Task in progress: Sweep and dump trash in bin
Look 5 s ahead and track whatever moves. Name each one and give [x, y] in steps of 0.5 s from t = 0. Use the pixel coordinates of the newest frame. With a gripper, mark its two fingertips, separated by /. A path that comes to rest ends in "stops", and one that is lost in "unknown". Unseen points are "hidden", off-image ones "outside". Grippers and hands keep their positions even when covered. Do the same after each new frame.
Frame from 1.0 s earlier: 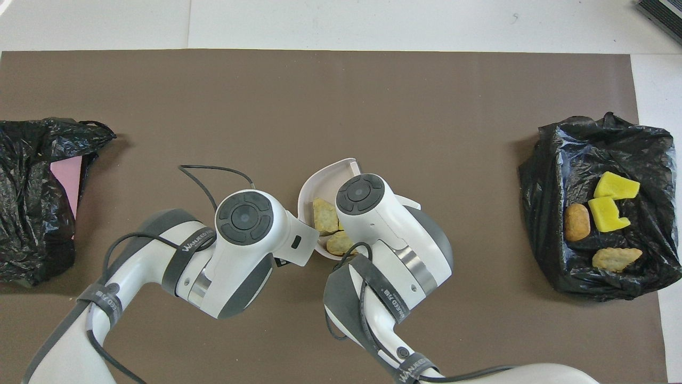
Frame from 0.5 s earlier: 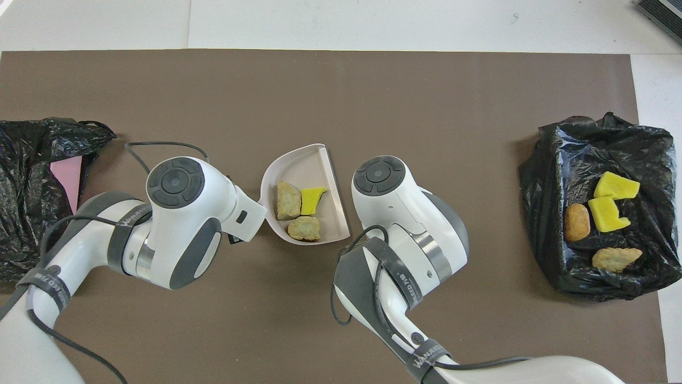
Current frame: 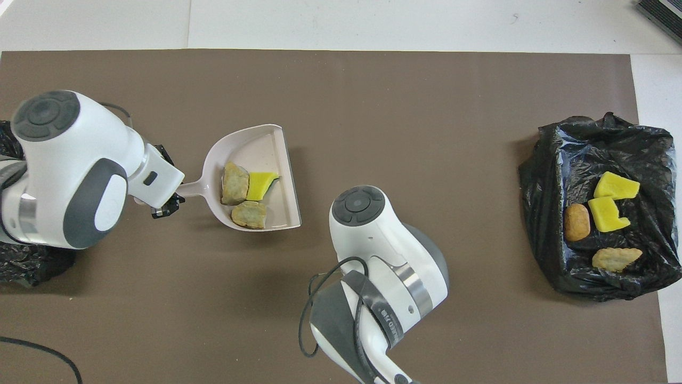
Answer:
pale pink dustpan: [244, 179] [192, 168] [141, 166] [80, 181] [21, 192] [5, 196] [1, 192] hidden hidden [17, 230] [78, 194]
tan blocky food scrap: [234, 183] [181, 172] [131, 169] [75, 182] [12, 191] hidden hidden [13, 206] [15, 206] [15, 206] hidden
tan rounded food scrap: [249, 214] [196, 207] [146, 207] [86, 223] [19, 235] hidden hidden [1, 246] hidden hidden hidden
yellow sponge piece: [261, 186] [209, 175] [159, 173] [102, 188] [34, 200] hidden [12, 205] [31, 217] [31, 221] [31, 221] hidden
robot's left gripper: [180, 199]/[178, 185] [118, 186]/[117, 171] [63, 186]/[62, 170] outside outside outside outside outside outside outside outside
robot's right gripper: [382, 302]/[370, 303] [361, 370]/[350, 370] [368, 380]/[356, 381] [366, 377]/[355, 377] [371, 375]/[355, 376] [376, 362]/[349, 362] [384, 302]/[342, 297] [464, 223]/[417, 214] [591, 196]/[531, 186] [639, 202]/[574, 195] [643, 202]/[578, 195]

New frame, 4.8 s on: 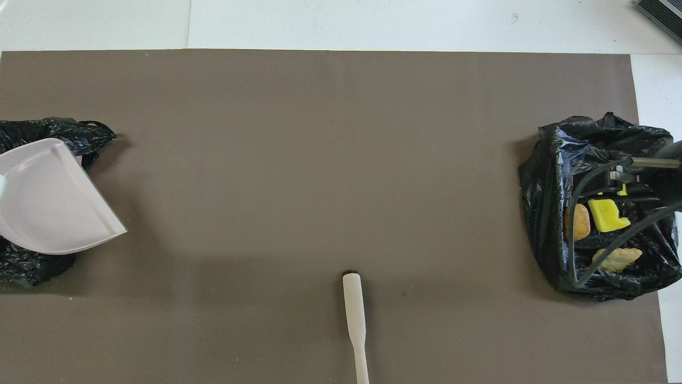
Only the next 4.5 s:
pale pink dustpan: [48, 199] [140, 184] [232, 168] [292, 163] [331, 163] [343, 163] stops
robot's left gripper: outside [94, 237]/[78, 229] [228, 230]/[210, 228] [296, 222]/[280, 222] [343, 209]/[330, 210] [356, 195]/[335, 199] [312, 166]/[270, 178] [239, 151]/[194, 159] [154, 157]/[107, 158] [122, 179]/[68, 175]

